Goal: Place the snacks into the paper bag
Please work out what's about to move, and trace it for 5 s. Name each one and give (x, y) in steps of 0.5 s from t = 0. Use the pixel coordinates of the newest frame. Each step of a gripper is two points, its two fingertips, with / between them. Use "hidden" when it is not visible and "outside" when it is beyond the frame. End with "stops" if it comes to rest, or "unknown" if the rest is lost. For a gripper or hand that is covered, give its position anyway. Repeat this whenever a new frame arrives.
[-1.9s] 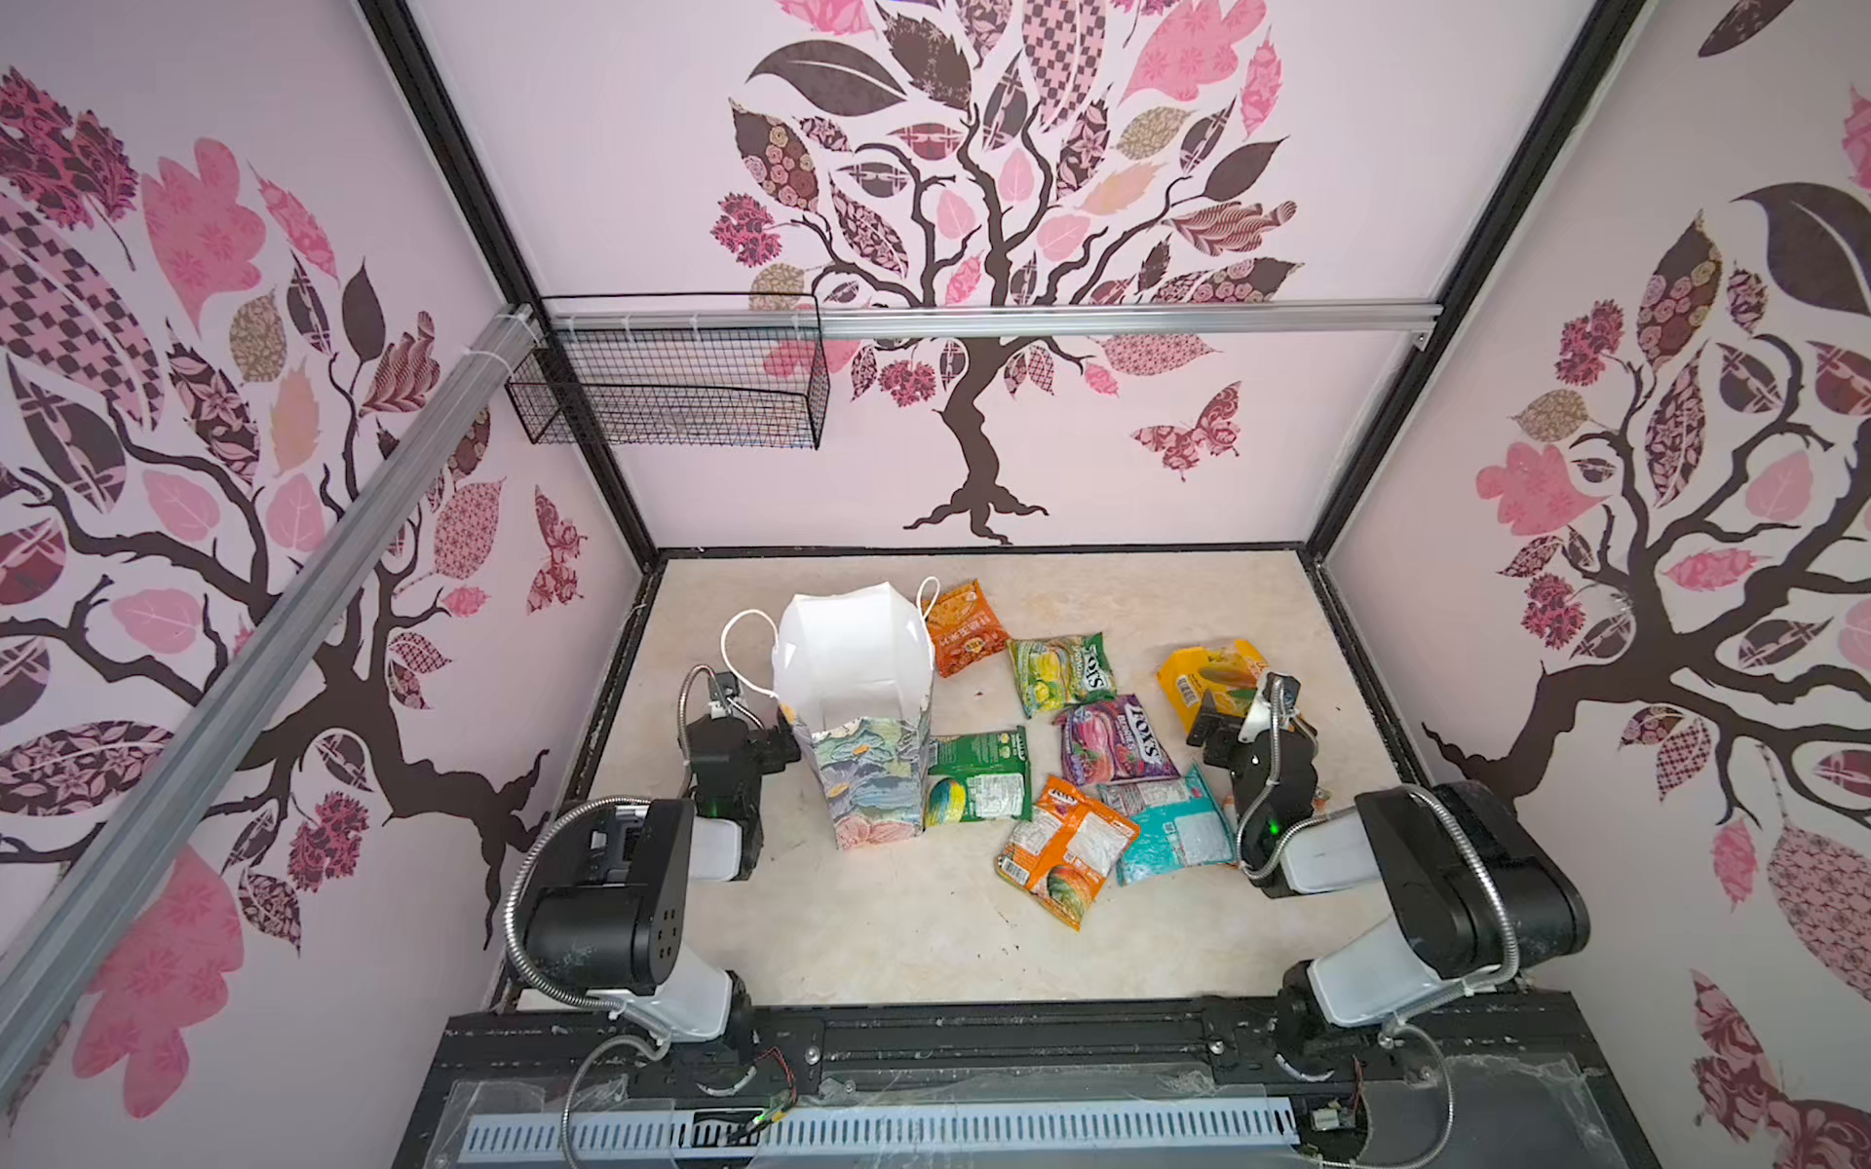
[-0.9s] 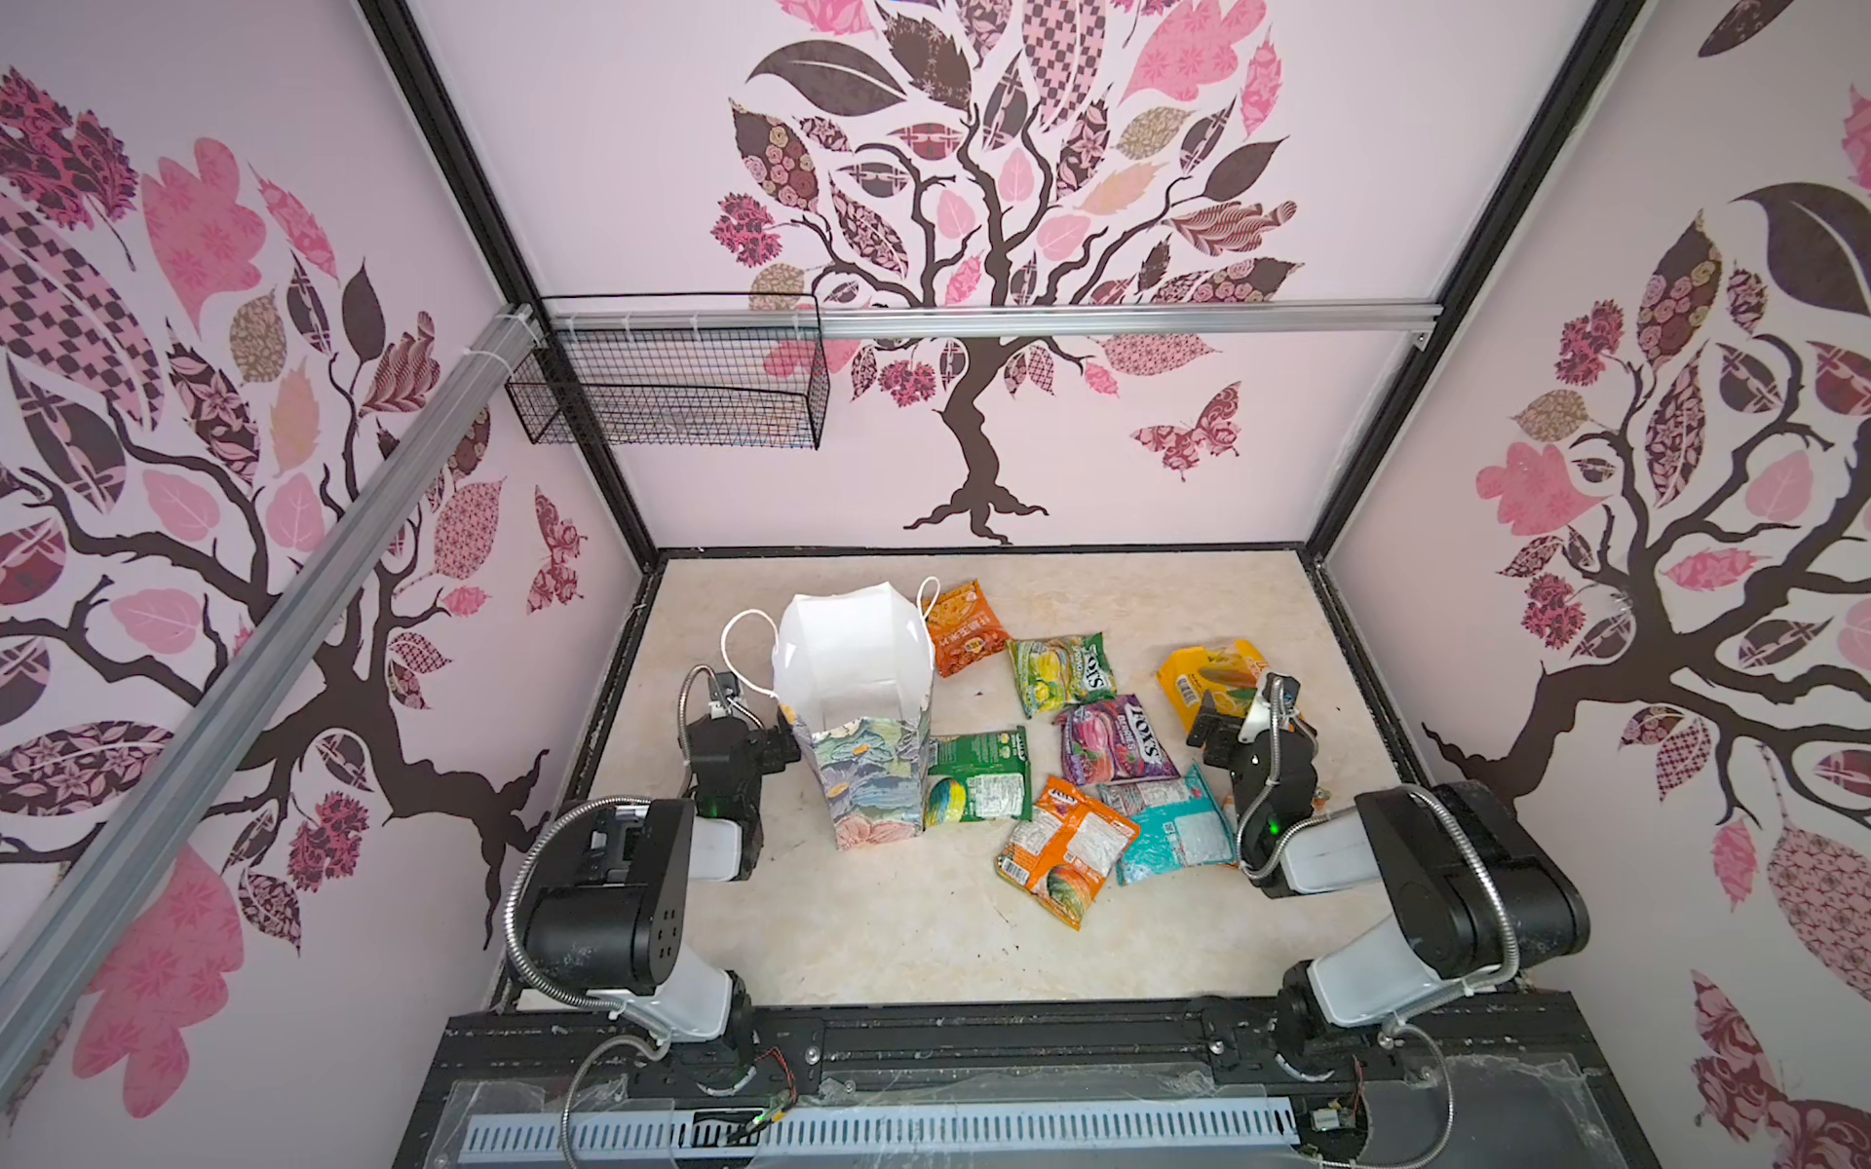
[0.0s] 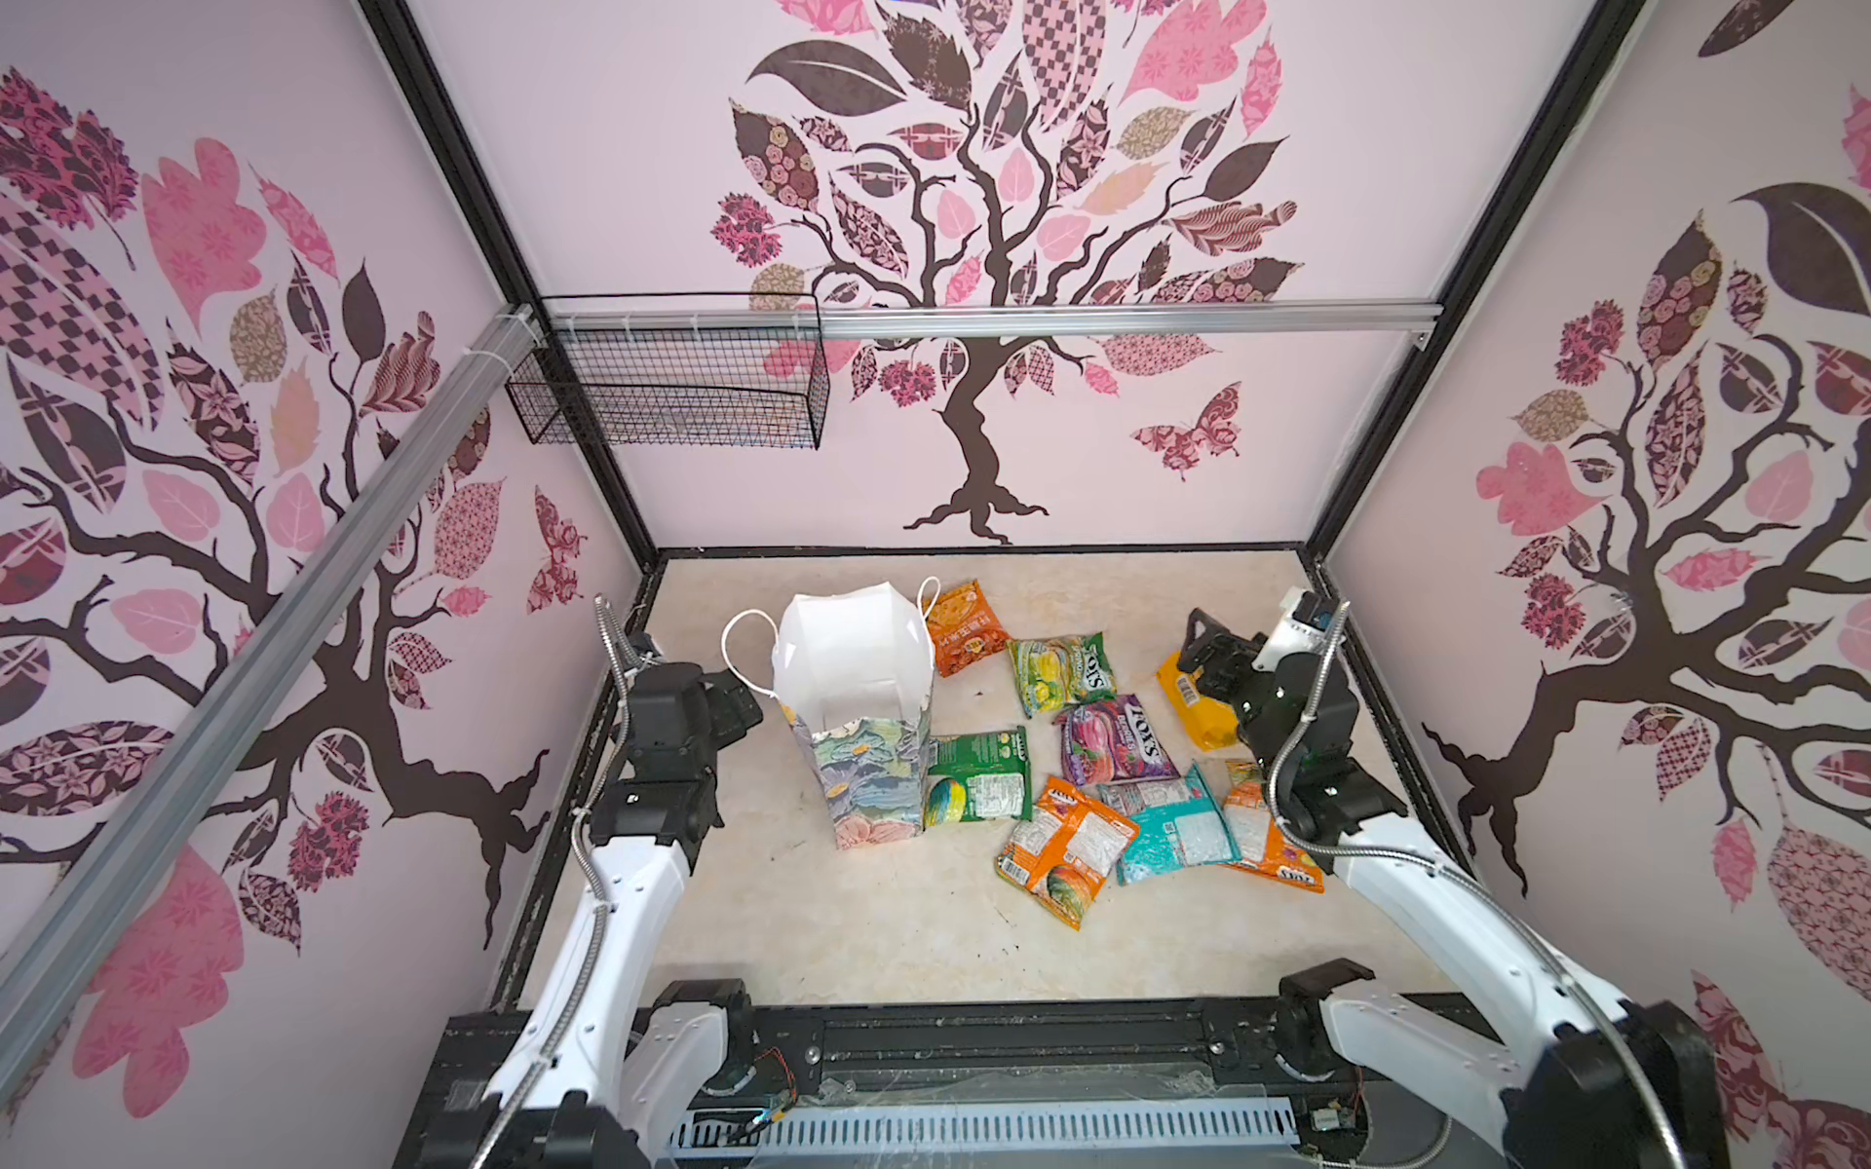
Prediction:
green snack packet: (976, 777) (976, 777) (976, 777) (976, 777) (976, 777) (976, 777) (976, 777) (973, 780) (991, 769) (1023, 747) (1033, 732)
left gripper: (719, 669)/(754, 693) (687, 719)/(722, 704) (706, 722)/(754, 703) (713, 721)/(763, 697) (710, 719)/(763, 690) (725, 710)/(775, 684) (734, 707)/(784, 681) (769, 690)/(786, 684) stops
right gripper: (1178, 660)/(1196, 611) (1096, 736)/(1088, 684) (1054, 774)/(1048, 732) (1033, 788)/(1028, 749) (1026, 795)/(1023, 751) (1020, 780)/(1014, 745) (1017, 769)/(1014, 754) (1020, 760)/(1020, 751) (1024, 748)/(1024, 739) (1031, 726)/(1031, 717) (1037, 712)/(1037, 703)

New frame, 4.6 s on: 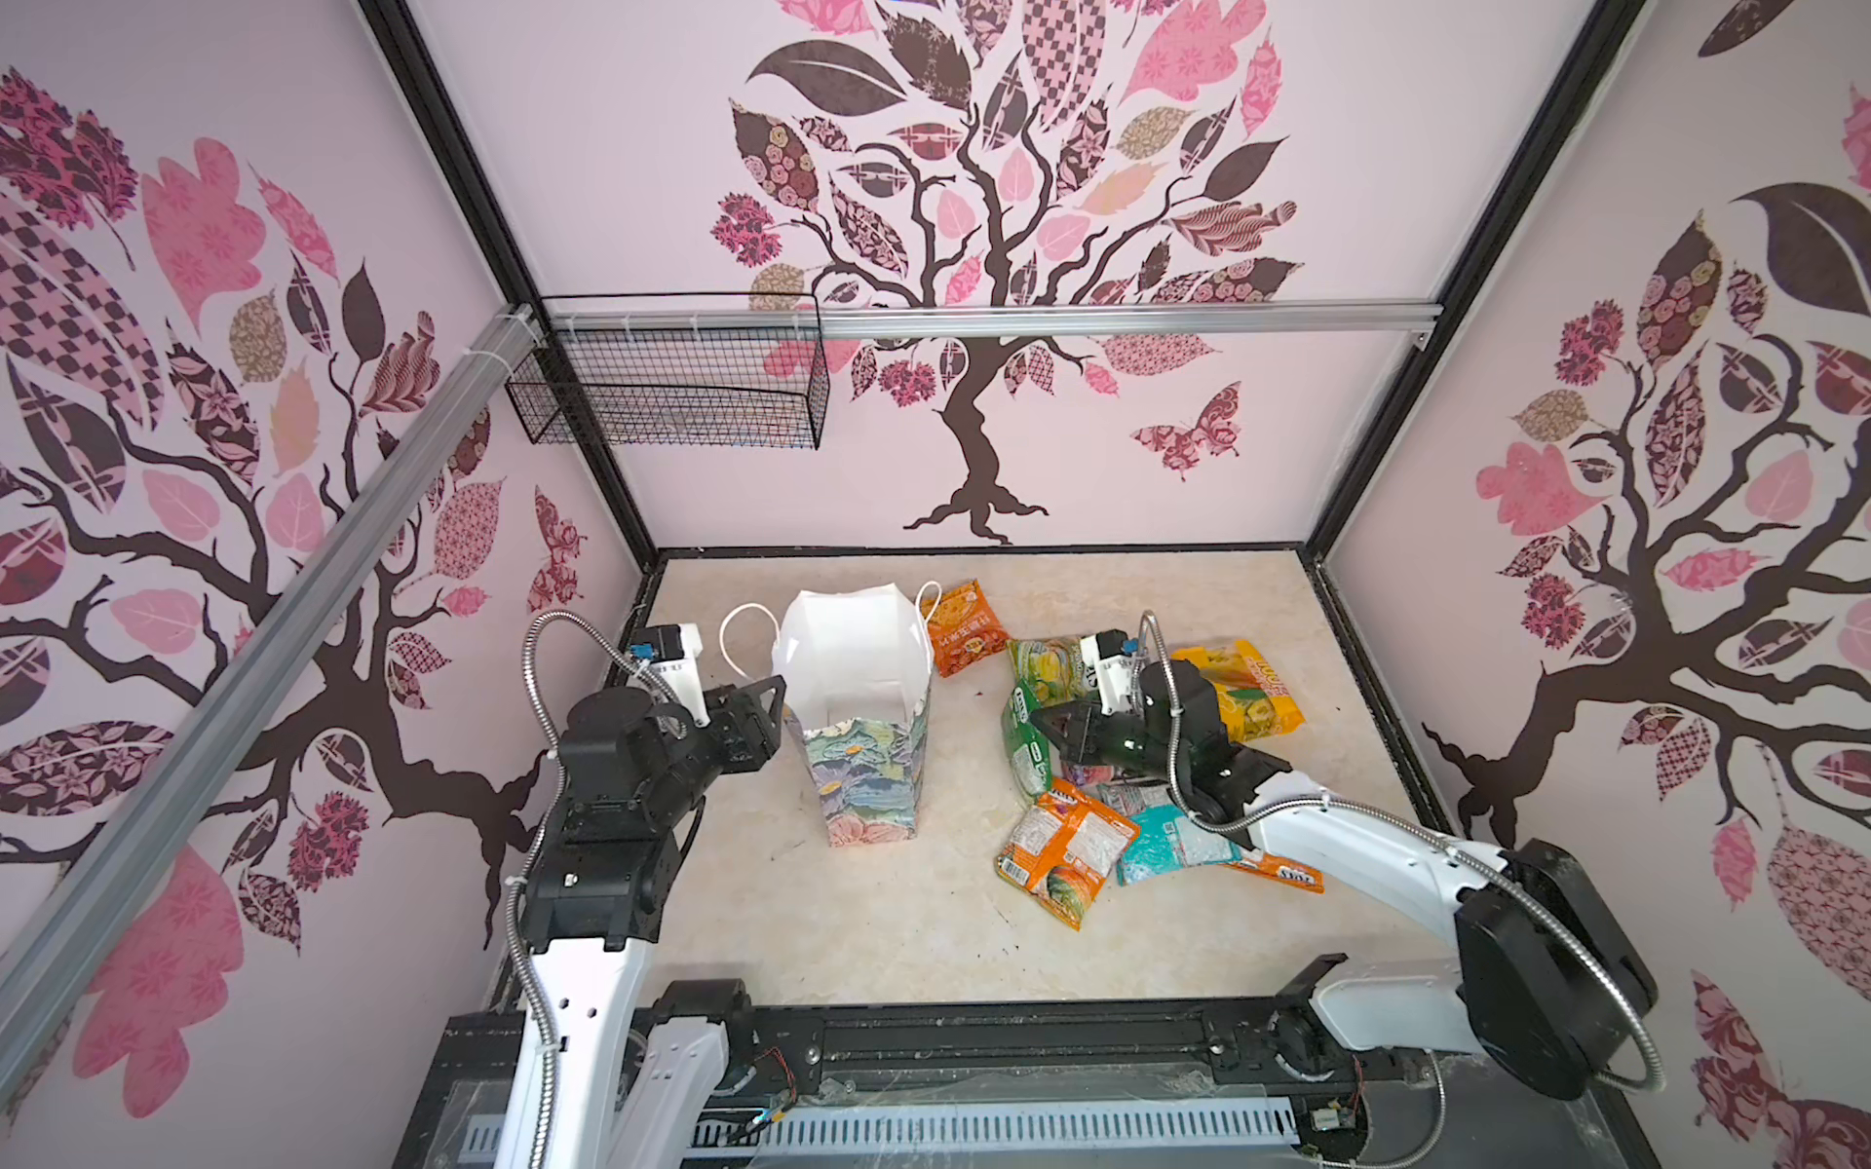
green snack packet: (1029, 742) (1034, 730) (1038, 718) (1038, 687) (1023, 631) (956, 590) (889, 535) (862, 582) (851, 611) (870, 614) (892, 622)
right gripper: (1032, 722)/(1032, 713) (1039, 709)/(1039, 701) (1045, 697)/(1045, 688) (1047, 666)/(1047, 658) (1029, 601)/(1029, 592) (956, 561)/(956, 552) (874, 494)/(874, 485) (842, 538)/(842, 529) (850, 584)/(850, 576) (862, 584)/(862, 576) (874, 591)/(874, 582)

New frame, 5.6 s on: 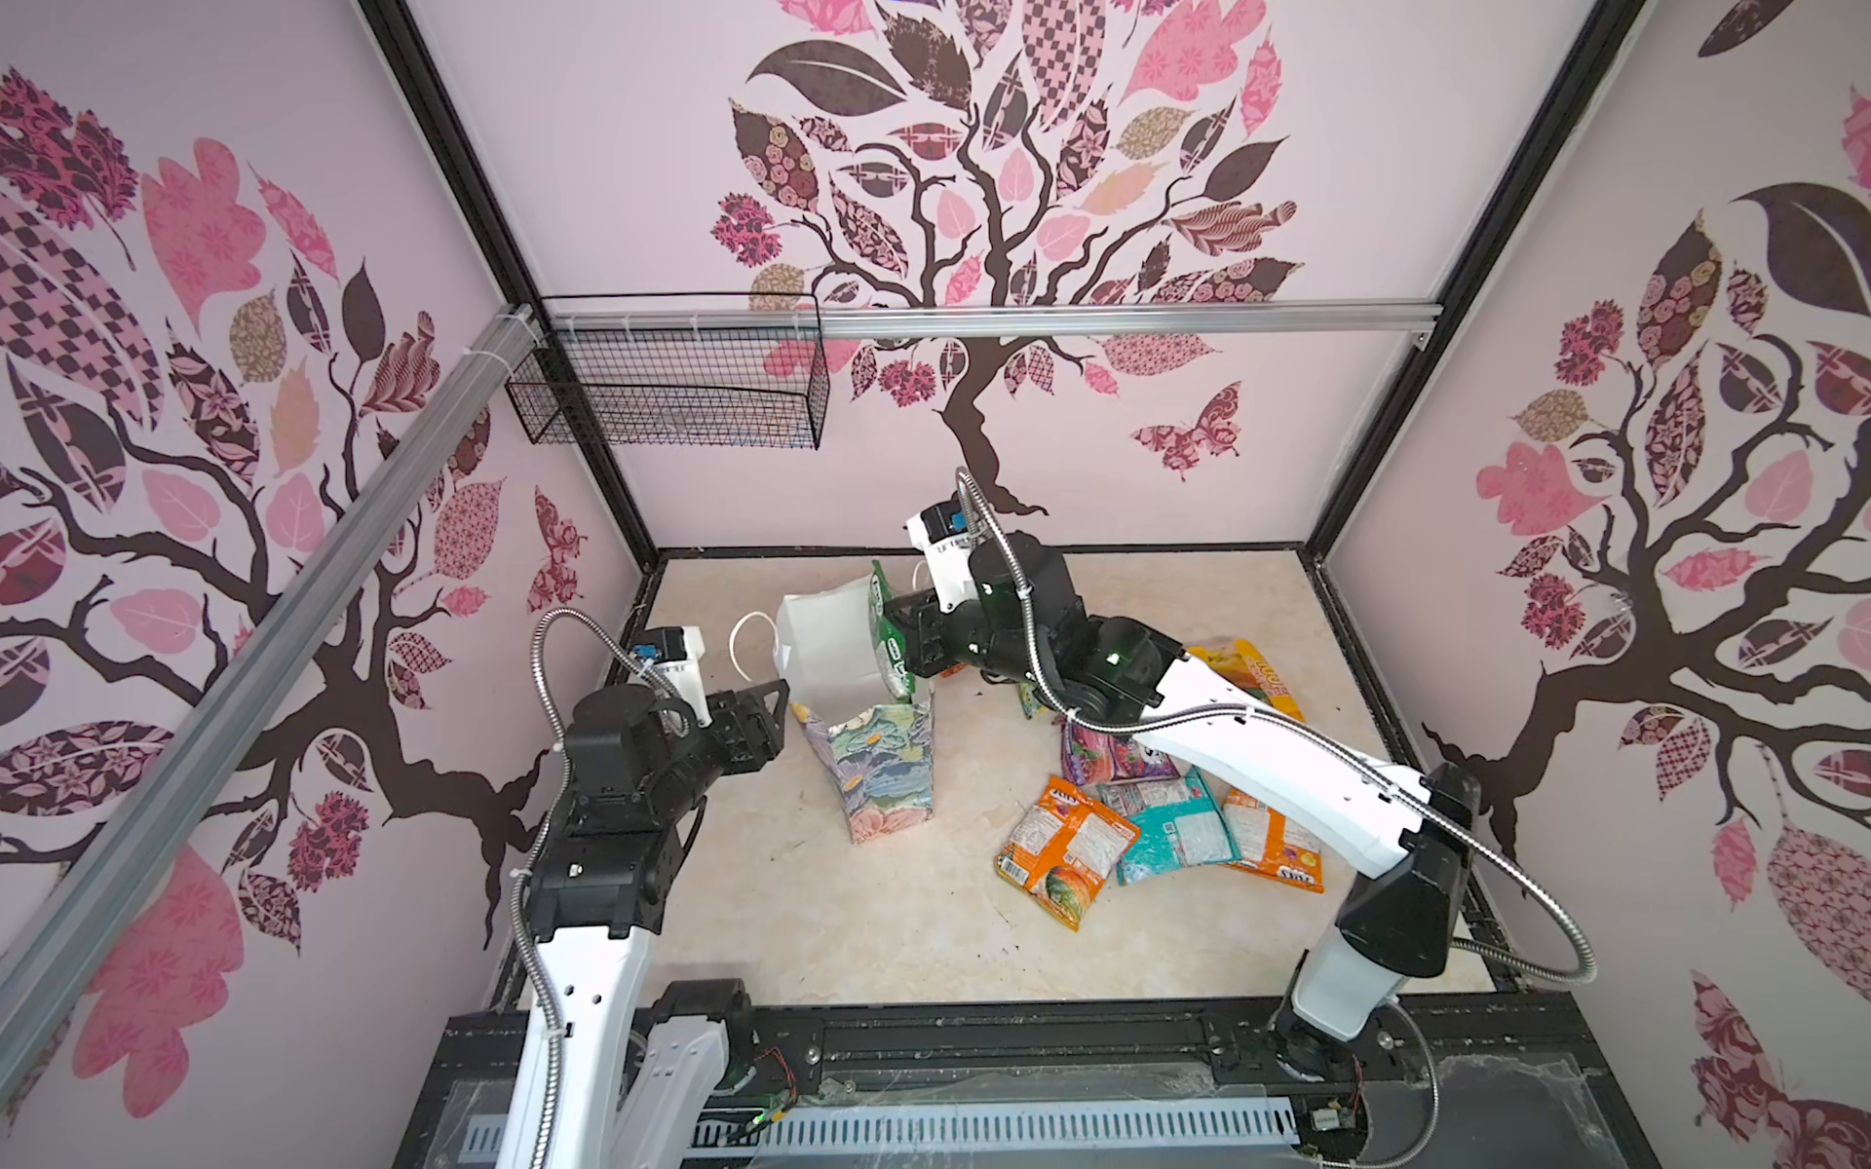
green snack packet: (895, 640) (895, 646) (880, 652) (872, 704) (868, 734) hidden hidden hidden hidden hidden hidden
right gripper: (883, 611)/(883, 602) (883, 620)/(883, 611) (877, 625)/(877, 614) (874, 645)/(869, 614) (882, 658)/(869, 625) (985, 661)/(971, 624) (1045, 668)/(1035, 631) (1054, 721)/(1038, 689) (1061, 759)/(1041, 728) (1061, 774)/(1041, 742) (1059, 779)/(1041, 747)

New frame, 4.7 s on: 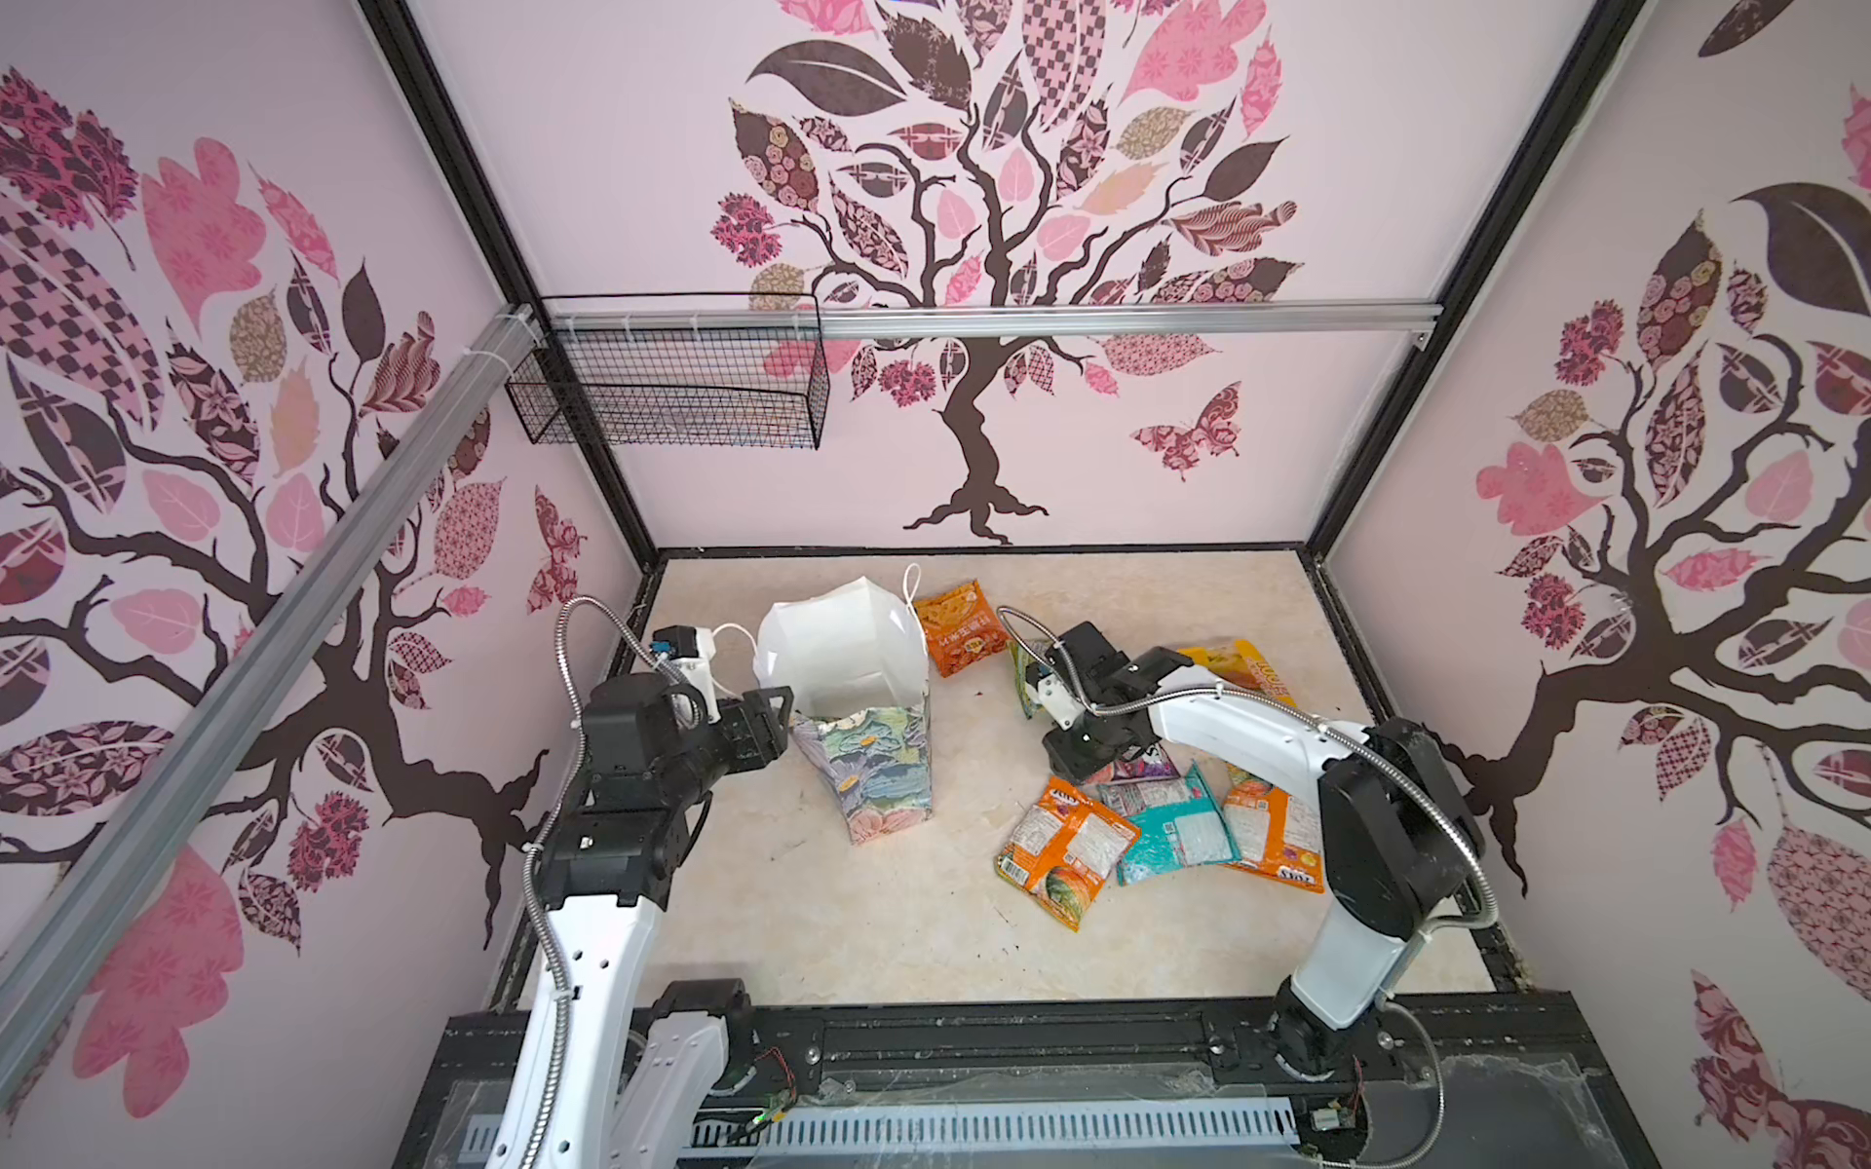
orange and white snack packet: (1067, 850) (1067, 850) (1067, 850) (1067, 850) (1064, 852) (1059, 850) (1048, 833) (1037, 816) (1027, 789) (1018, 755) (1009, 721)
right gripper: (1061, 777)/(1041, 745) (1058, 780)/(1041, 748) (1057, 787)/(1039, 755) (1055, 792)/(1038, 763) (1055, 795)/(1043, 776) (1052, 794)/(1044, 782) (1038, 774)/(1030, 763) (1023, 753)/(1017, 744) (1017, 727)/(1012, 718) (1016, 695)/(1013, 687) (1015, 664)/(1014, 655)

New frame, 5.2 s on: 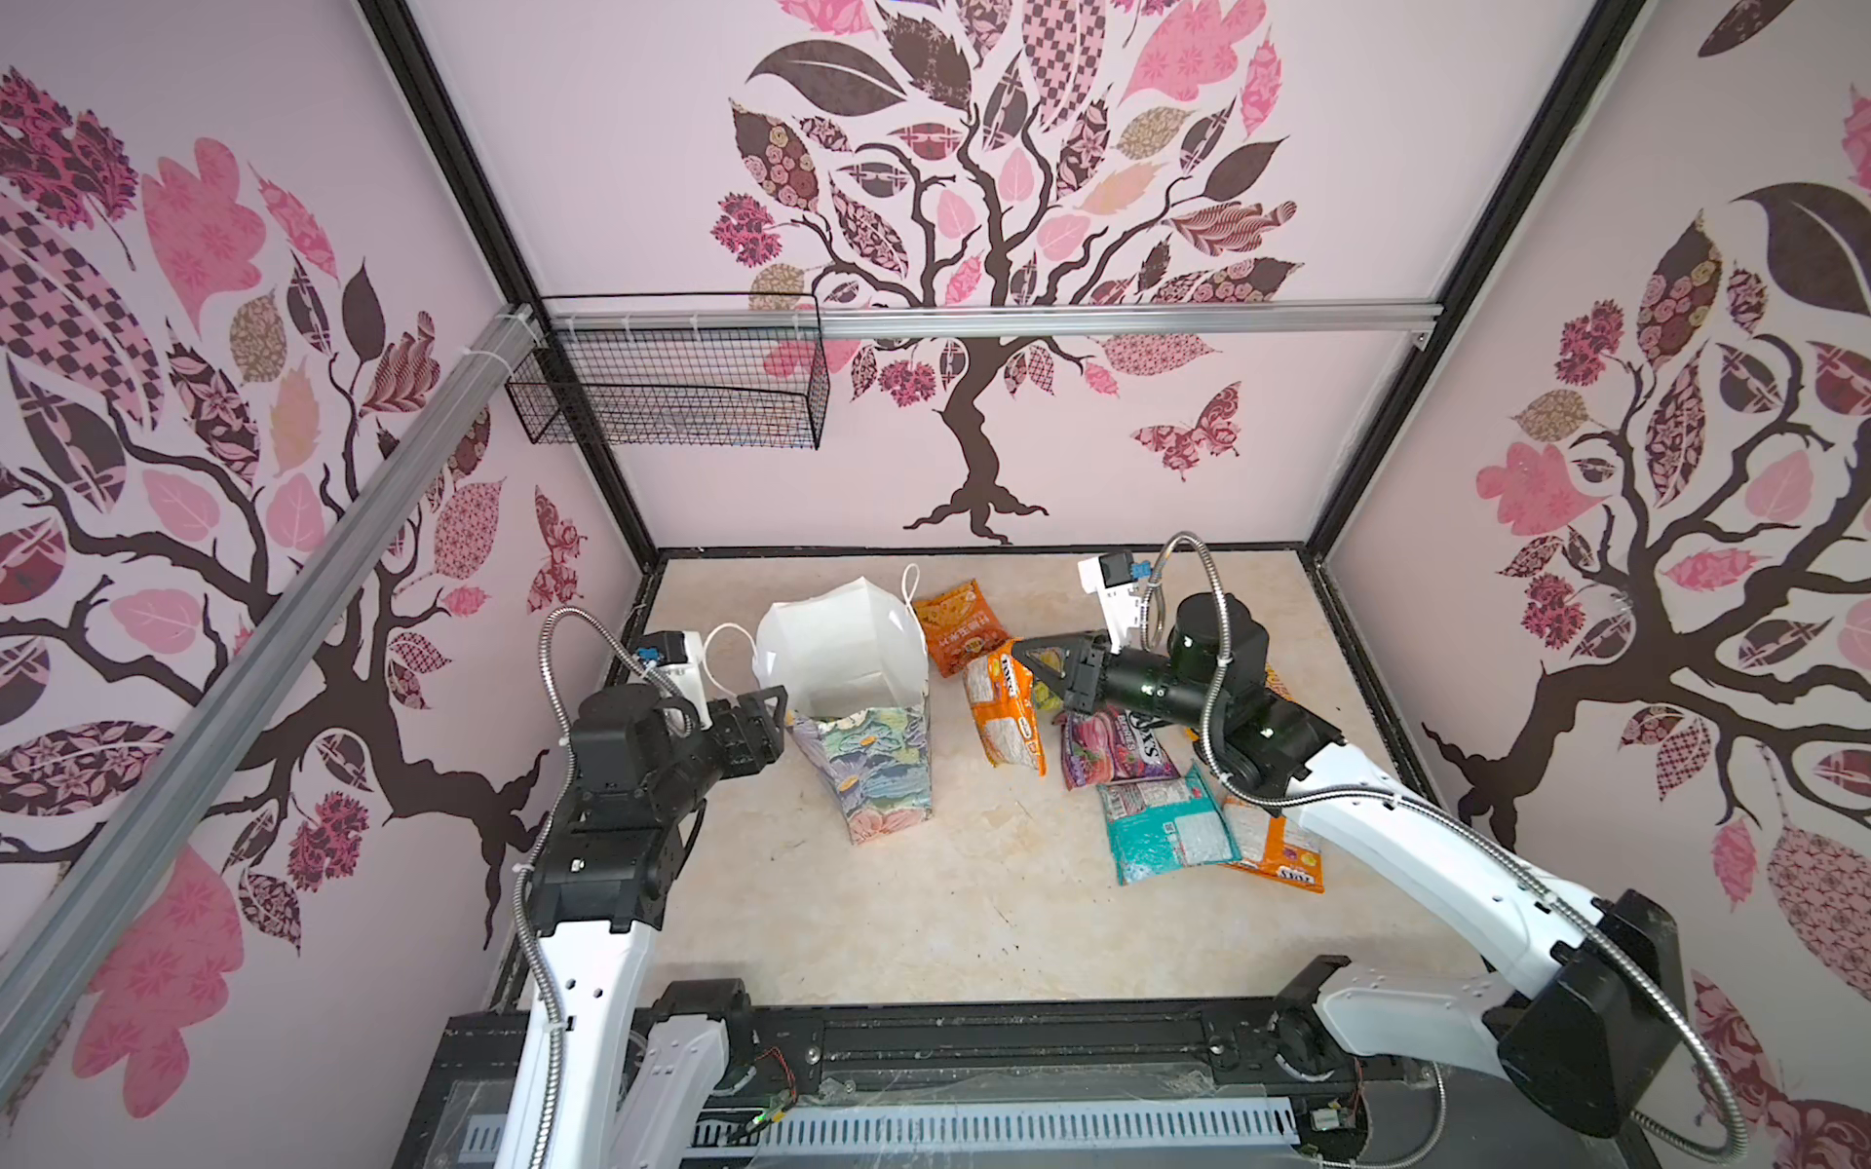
orange and white snack packet: (1006, 707) (1008, 677) (985, 644) (950, 622) (905, 619) (870, 617) (842, 619) (841, 620) (843, 639) (866, 658) (892, 660)
right gripper: (1014, 652)/(1014, 643) (1012, 617)/(1012, 608) (990, 579)/(990, 570) (951, 554)/(951, 545) (899, 546)/(899, 537) (853, 544)/(853, 535) (824, 546)/(824, 537) (824, 548)/(824, 539) (826, 572)/(826, 563) (839, 596)/(839, 587) (862, 606)/(862, 597)

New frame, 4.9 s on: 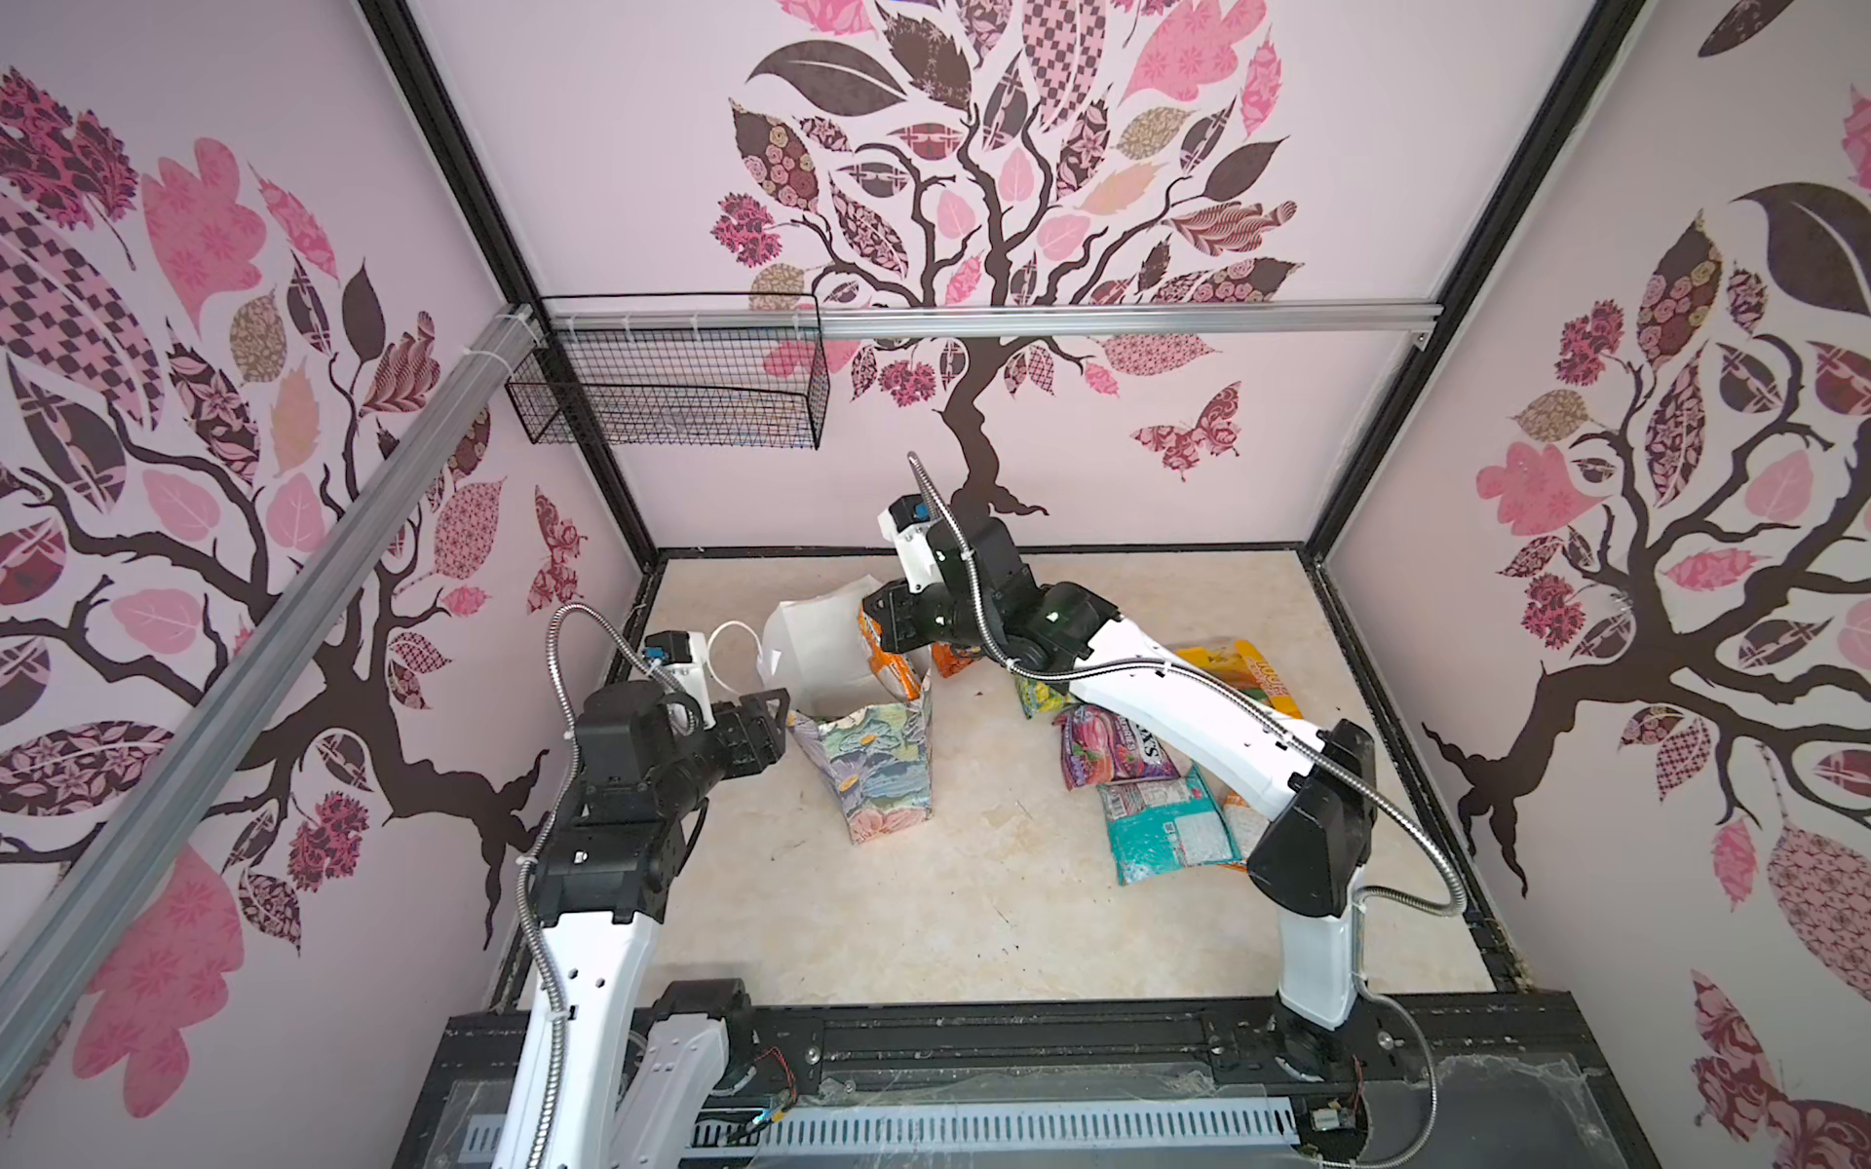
orange and white snack packet: (892, 660) (894, 656) (888, 679) (883, 702) stops
left gripper: (778, 693)/(786, 693) (778, 693)/(786, 693) (778, 693)/(786, 693) (775, 693)/(784, 693) (759, 665)/(776, 665) (738, 639)/(764, 638) (722, 646)/(745, 643) stops
right gripper: (862, 608)/(862, 599) (862, 600)/(860, 591) (864, 605)/(856, 582) (852, 631)/(836, 598) (919, 674)/(899, 637) (993, 707)/(971, 666) (1008, 694)/(991, 653) (1034, 700)/(1021, 661) (1062, 716)/(1055, 674) (1076, 735)/(1070, 691) (1070, 745)/(1064, 701)

